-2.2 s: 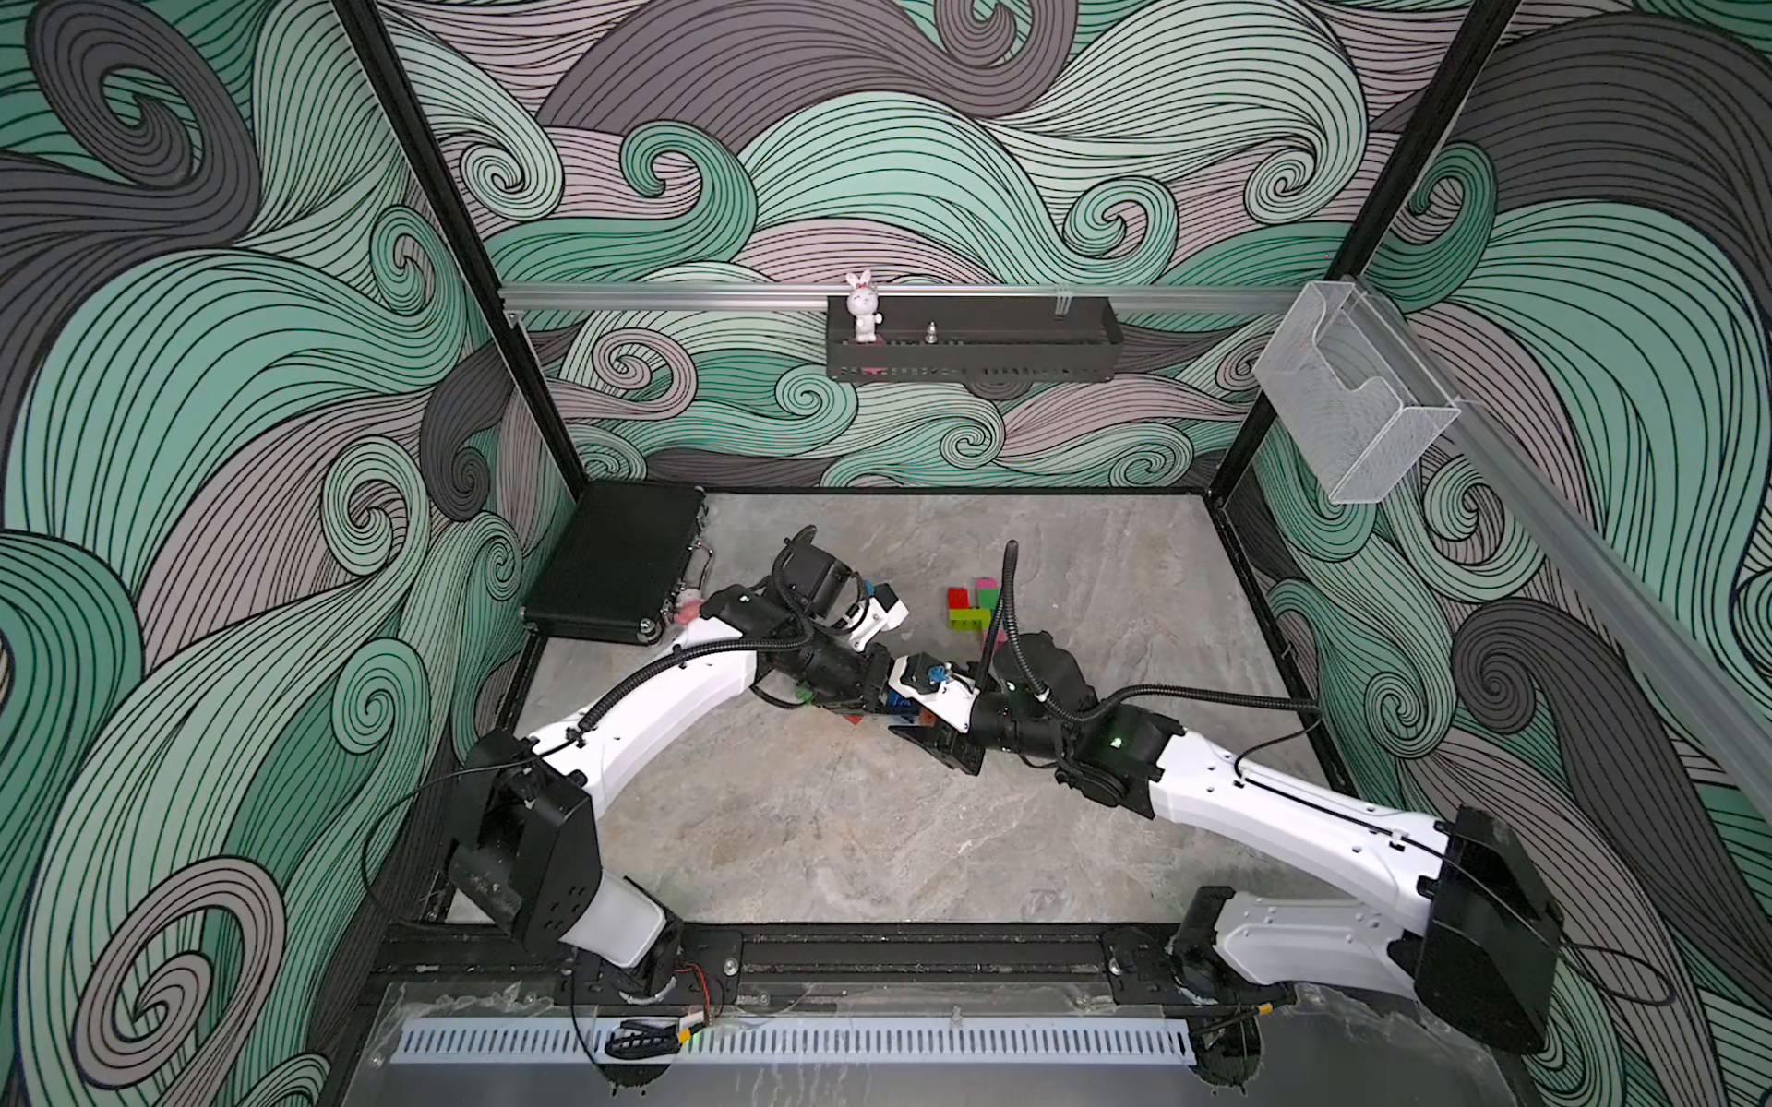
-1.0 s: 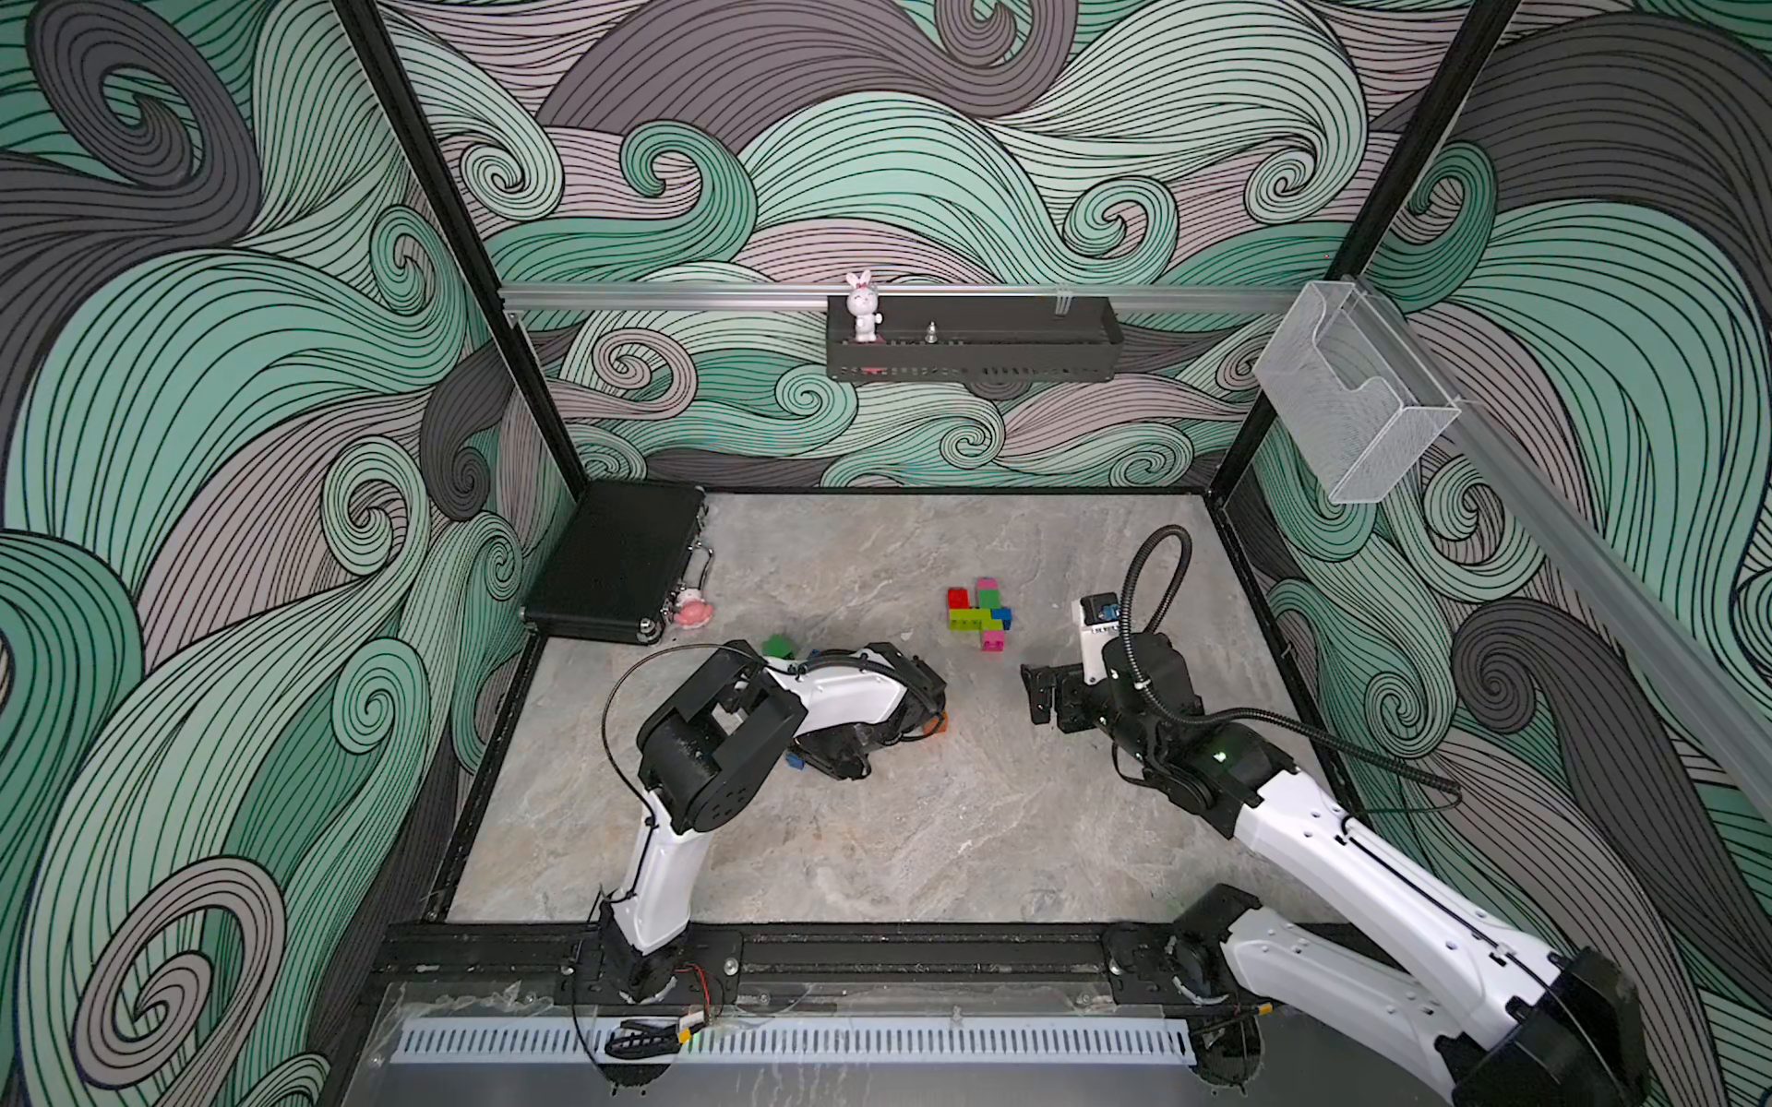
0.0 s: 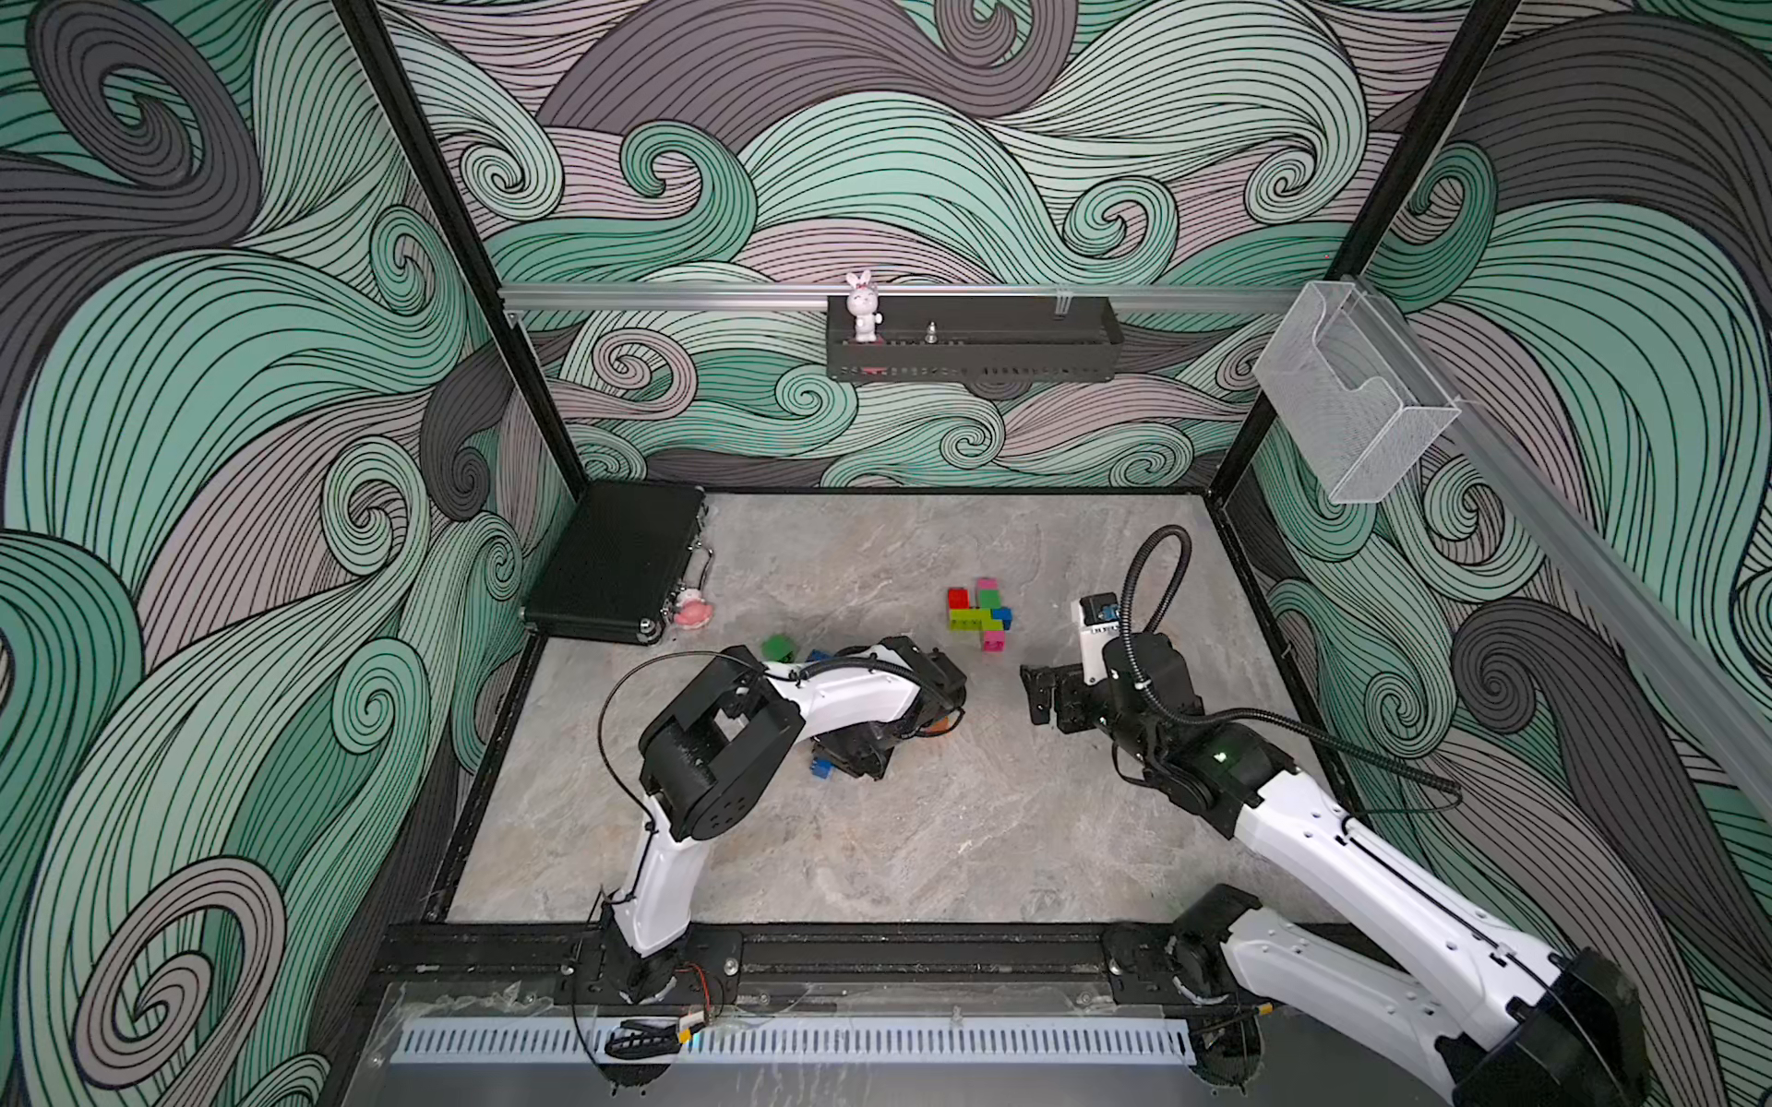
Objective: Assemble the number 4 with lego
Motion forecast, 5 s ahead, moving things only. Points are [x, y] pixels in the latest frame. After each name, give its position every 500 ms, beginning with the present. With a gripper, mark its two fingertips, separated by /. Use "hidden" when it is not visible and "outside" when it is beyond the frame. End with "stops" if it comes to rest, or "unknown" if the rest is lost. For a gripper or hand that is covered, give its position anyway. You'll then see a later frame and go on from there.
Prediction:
small blue lego brick: [820, 767] [834, 765] [843, 763] [837, 757] hidden hidden hidden hidden hidden hidden [767, 756]
robot's left gripper: [815, 753]/[828, 762] [828, 750]/[839, 761] [840, 750]/[856, 765] [843, 742]/[875, 766] [811, 750]/[853, 773] [829, 758]/[852, 772] [764, 736]/[777, 745] [737, 736]/[750, 748] [745, 738]/[764, 753] [758, 748]/[773, 762] [764, 734]/[807, 749]

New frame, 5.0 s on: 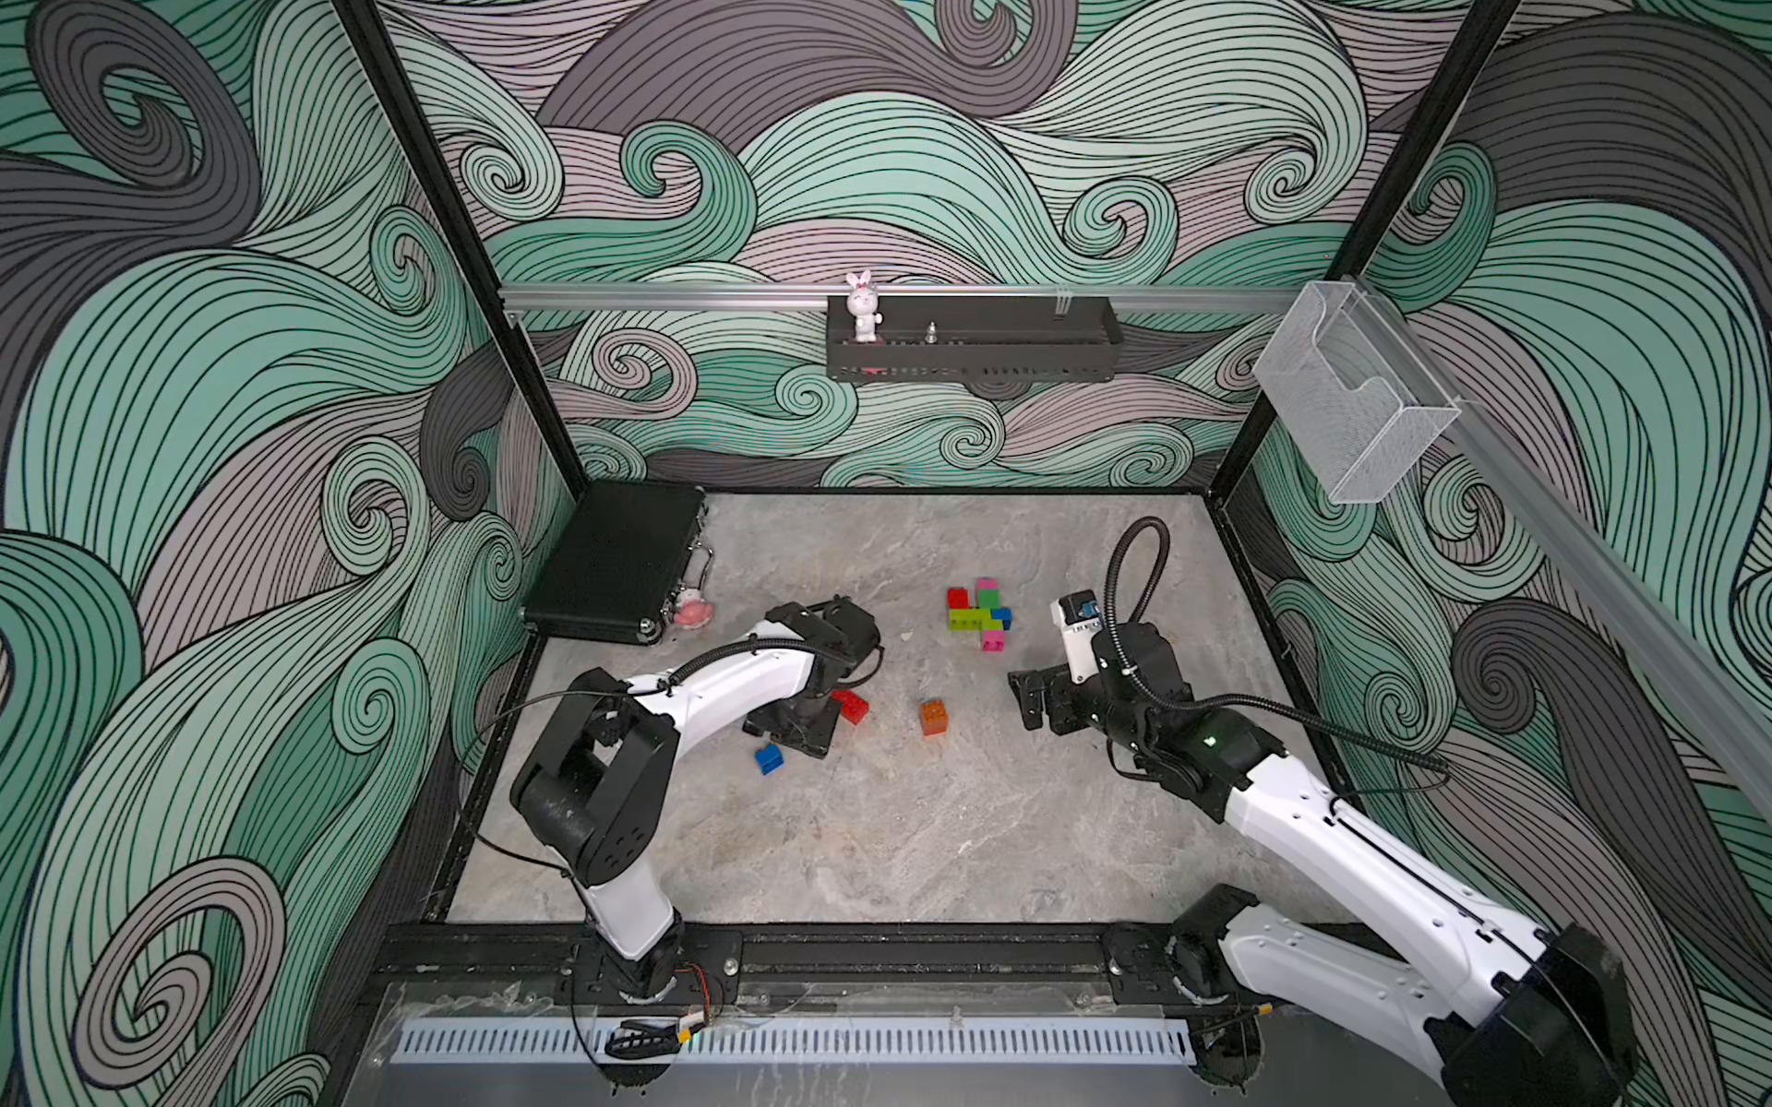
small blue lego brick: [767, 756] [770, 764] [778, 780] hidden hidden hidden [722, 785] [727, 783] [730, 781] [749, 769] [772, 756]
robot's left gripper: [764, 734]/[807, 749] [764, 753]/[807, 767] [768, 777]/[796, 783] [725, 759]/[741, 763] [680, 763]/[692, 769] [694, 783]/[707, 788] [705, 779]/[724, 788] [716, 769]/[747, 779] [688, 761]/[761, 749] [734, 789]/[773, 777] [813, 768]/[849, 765]
robot's right gripper: [1010, 677]/[1076, 658] [1011, 678]/[1077, 659] [1007, 678]/[1073, 658] [1002, 676]/[1067, 657] [999, 674]/[1063, 654] [1000, 673]/[1064, 653] [1001, 673]/[1065, 652] [1001, 673]/[1065, 652] [983, 685]/[1044, 660] stops

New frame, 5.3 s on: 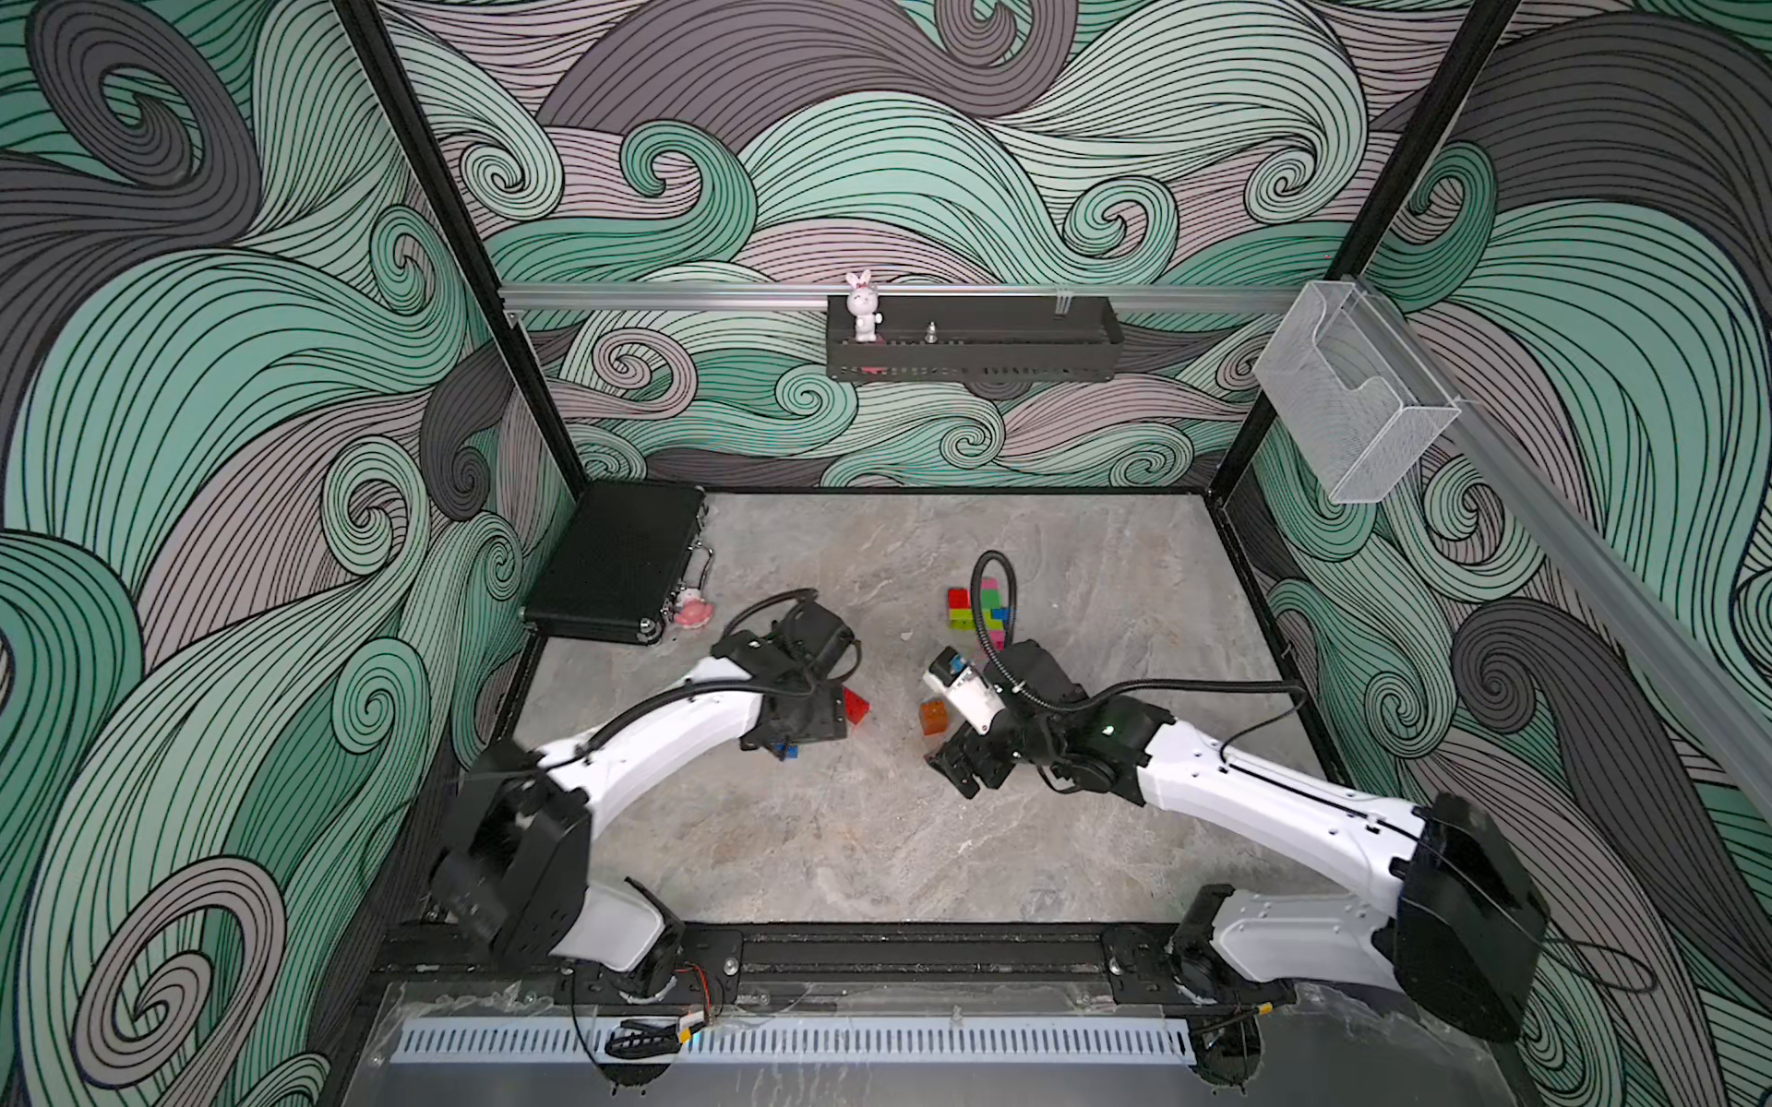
robot's left gripper: [767, 731]/[829, 723] [615, 759]/[681, 710] [614, 785]/[674, 729] [620, 783]/[678, 725] [624, 782]/[682, 725] [628, 779]/[685, 722] [630, 779]/[688, 723] [695, 755]/[752, 713] [826, 725]/[888, 712] [844, 742]/[905, 727] [845, 743]/[906, 728]
robot's right gripper: [928, 759]/[969, 708] [802, 782]/[814, 729] [778, 771]/[786, 726] [774, 759]/[778, 729] [778, 763]/[781, 736] [775, 759]/[779, 735] [776, 758]/[779, 736] [866, 692]/[881, 676] [957, 699]/[978, 696] [938, 700]/[957, 697] [936, 704]/[956, 701]

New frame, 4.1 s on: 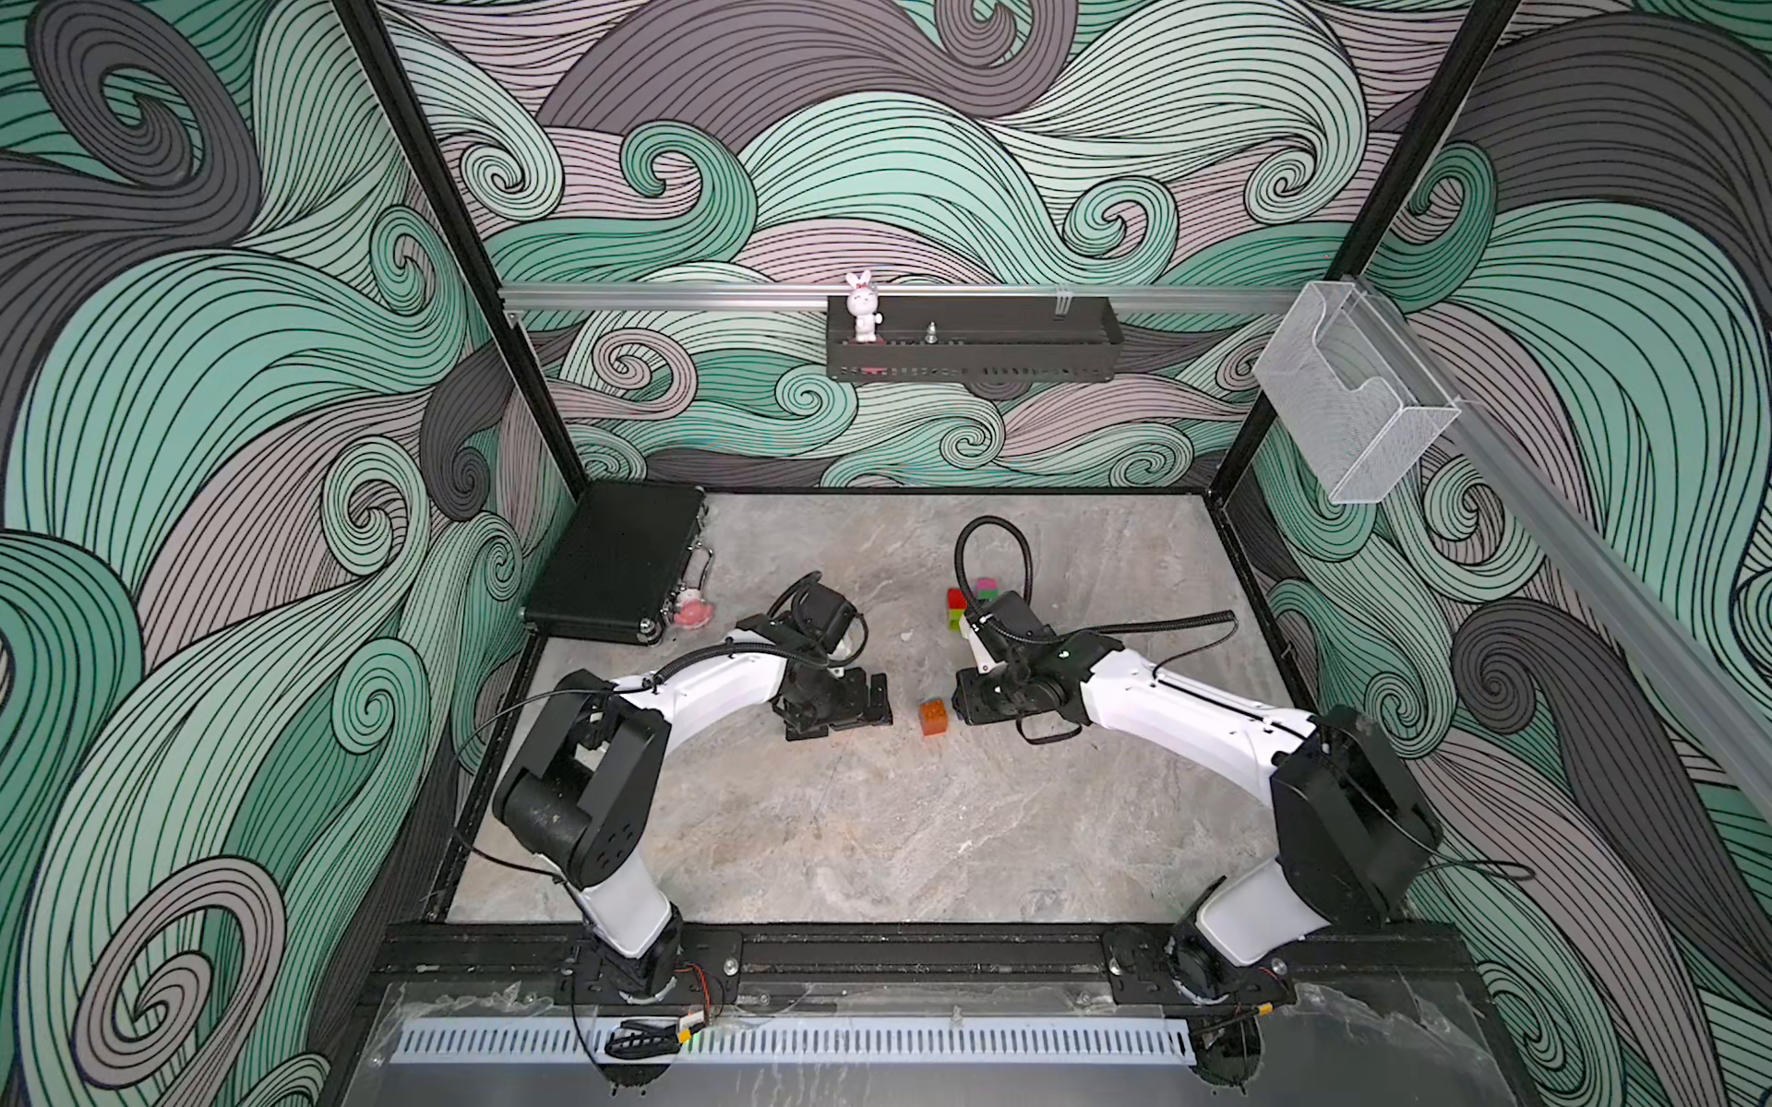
long red lego brick: hidden hidden hidden hidden hidden [845, 703] [845, 703] [842, 702] [839, 700] [855, 747] [885, 798]
robot's left gripper: [828, 733]/[891, 720] [844, 742]/[906, 728] [845, 743]/[906, 728] [844, 746]/[905, 731] [850, 741]/[911, 726] [822, 711]/[887, 706] [792, 704]/[858, 699] [712, 710]/[776, 680] [696, 736]/[760, 700] [715, 755]/[778, 720] [731, 758]/[792, 723]
robot's right gripper: [955, 703]/[974, 700] [936, 701]/[956, 698] [935, 705]/[955, 702] [934, 707]/[955, 703] [939, 710]/[960, 706] [938, 710]/[959, 705] [925, 712]/[970, 695] [857, 726]/[887, 688] [845, 724]/[860, 700] [875, 770]/[878, 750] [908, 814]/[897, 780]

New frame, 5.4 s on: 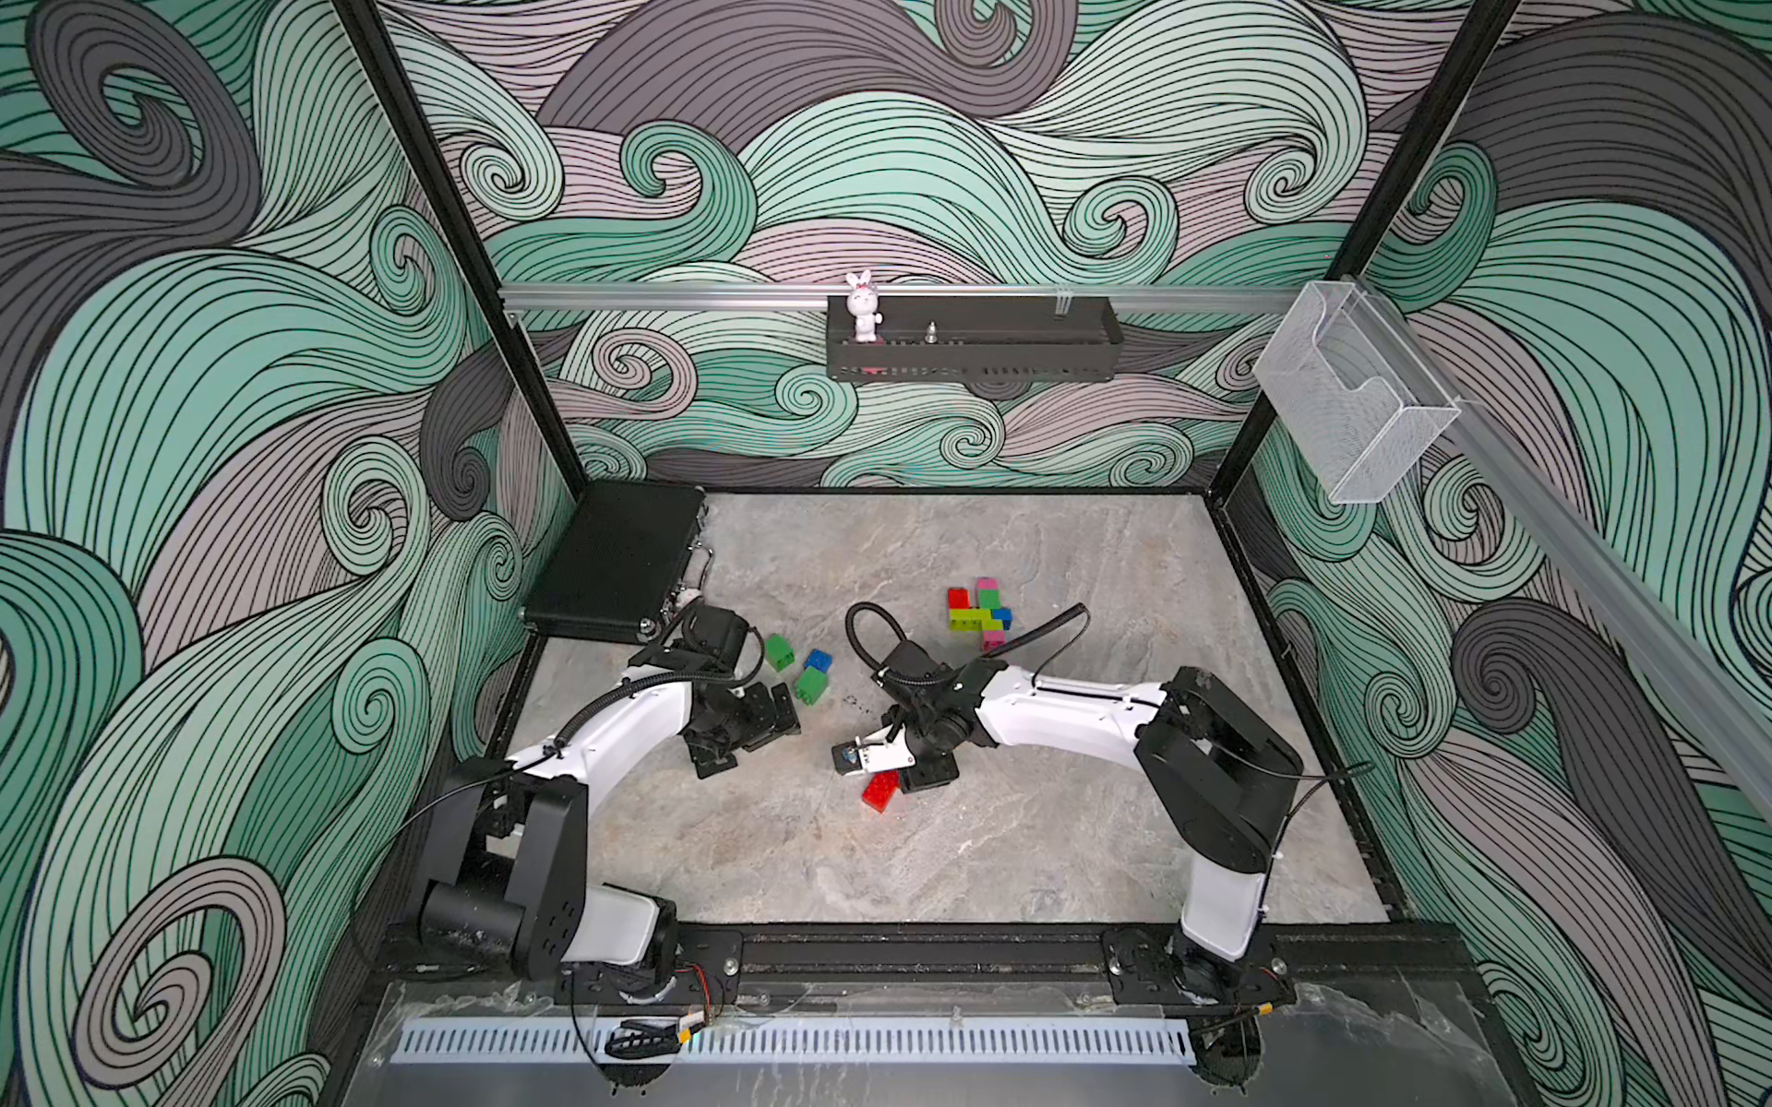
long red lego brick: [881, 789] [876, 780] [875, 778] hidden hidden hidden [897, 731] [911, 722] stops
robot's left gripper: [739, 763]/[800, 731] [788, 747]/[849, 744] [844, 774]/[889, 812] [873, 772]/[901, 799] [867, 775]/[893, 801] [873, 782]/[888, 798] [881, 728]/[896, 745] [896, 717]/[909, 734] [899, 729]/[911, 747] stops
robot's right gripper: [902, 786]/[890, 745] [898, 774]/[901, 696] [960, 662]/[1023, 636] [977, 661]/[1043, 642] [987, 657]/[1055, 640] [1000, 668]/[1066, 657] [981, 685]/[1032, 673] [964, 695]/[1002, 687] [952, 699]/[967, 698] [944, 707]/[950, 707] [945, 711]/[950, 711]

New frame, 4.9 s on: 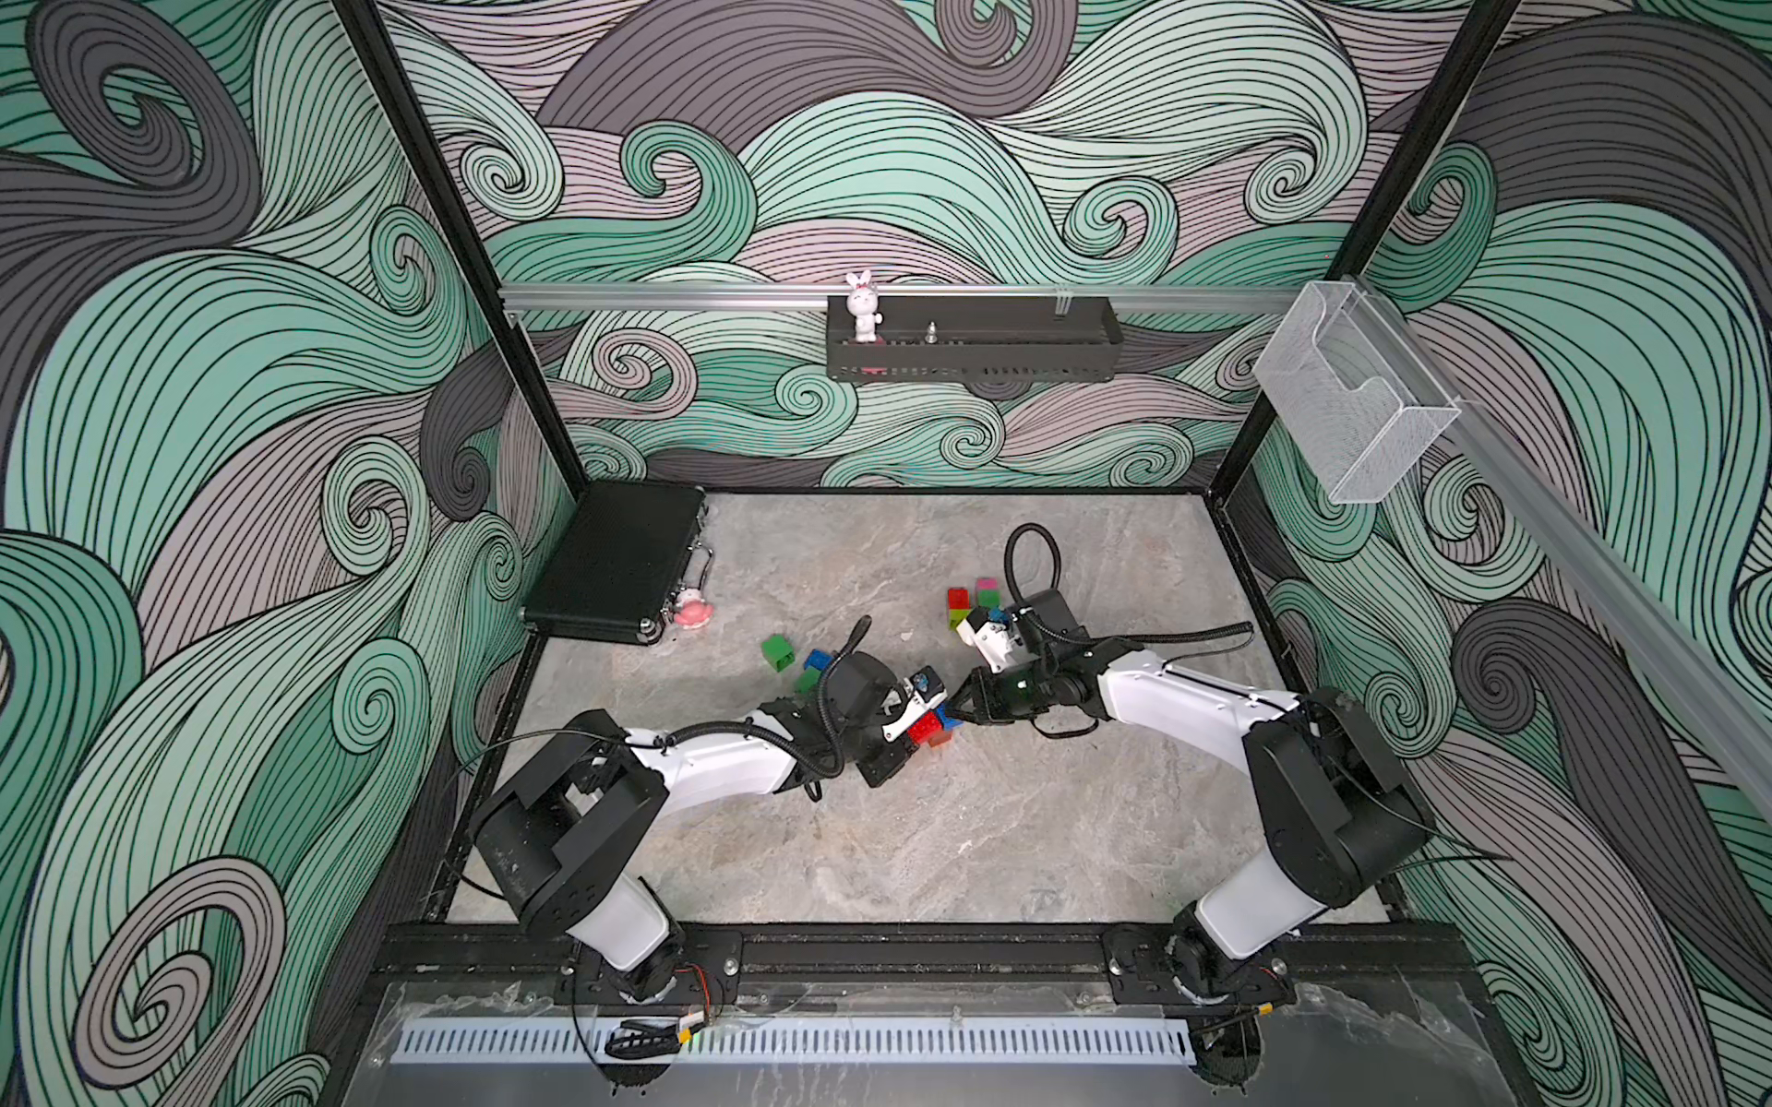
robot's left gripper: [903, 730]/[915, 748] [907, 727]/[918, 746] [908, 727]/[919, 745] [909, 727]/[919, 745] [909, 728]/[919, 746] [911, 727]/[921, 745] [893, 712]/[919, 754] [885, 698]/[913, 739] [818, 638]/[877, 671] [778, 668]/[833, 680] [800, 687]/[831, 696]
robot's right gripper: [945, 710]/[950, 710] [943, 709]/[948, 709] [934, 707]/[935, 707] [937, 712]/[938, 712] [927, 704]/[928, 705] [929, 711]/[931, 712] [934, 707]/[936, 708] [933, 693]/[943, 698] [935, 652]/[973, 663] [969, 653]/[1023, 657] [970, 658]/[1025, 660]

